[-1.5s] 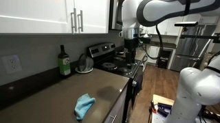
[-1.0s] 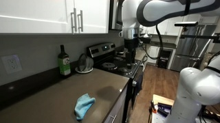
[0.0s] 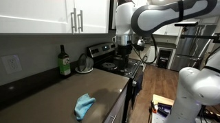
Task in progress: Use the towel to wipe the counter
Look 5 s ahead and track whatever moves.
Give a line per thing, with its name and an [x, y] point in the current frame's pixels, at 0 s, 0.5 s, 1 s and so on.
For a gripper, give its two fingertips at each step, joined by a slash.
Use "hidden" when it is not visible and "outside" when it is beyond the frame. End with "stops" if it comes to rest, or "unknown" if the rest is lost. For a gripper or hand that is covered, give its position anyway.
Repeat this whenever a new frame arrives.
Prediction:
gripper: [126, 68]/[123, 74] [114, 76]/[111, 84] [102, 85]/[98, 94] [92, 90]/[87, 100] [86, 93]/[81, 103] [86, 96]/[81, 106] [85, 96]/[80, 106] [85, 99]/[82, 106] [85, 102]/[84, 104] [85, 103]/[84, 104] [82, 107]/[81, 107]

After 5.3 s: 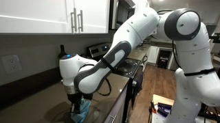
light blue towel: [80, 111] [73, 113] [65, 114] [61, 108] [66, 97] [74, 89] [82, 85] [92, 85] [100, 88] [102, 95] [100, 103]
gripper: [79, 112]/[79, 112] [73, 117]/[73, 117] [64, 116]/[63, 117] [58, 109]/[58, 109] [64, 97]/[64, 97] [72, 88]/[72, 89] [80, 84]/[80, 84] [90, 84]/[90, 84] [98, 88]/[98, 88] [100, 95]/[100, 95] [98, 103]/[98, 103]

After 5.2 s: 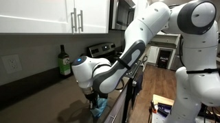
light blue towel: [98, 107] [95, 113] [88, 116] [85, 111] [86, 103] [86, 95] [87, 93] [88, 96] [88, 102] [86, 109] [84, 115]
gripper: [97, 106]/[97, 107] [94, 113]/[94, 114] [88, 117]/[88, 118] [79, 115]/[79, 115] [78, 102]/[78, 102] [84, 93]/[83, 93] [86, 92]/[86, 93] [87, 95]/[87, 95] [87, 102]/[87, 102] [84, 109]/[84, 110] [83, 115]/[83, 115]

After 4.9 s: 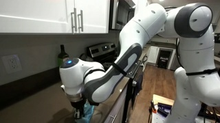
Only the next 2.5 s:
gripper: [83, 115]/[82, 115] [85, 113]/[84, 117] [86, 107]/[85, 118] [84, 99]/[82, 114] [80, 90]/[76, 103] [81, 83]/[75, 95]

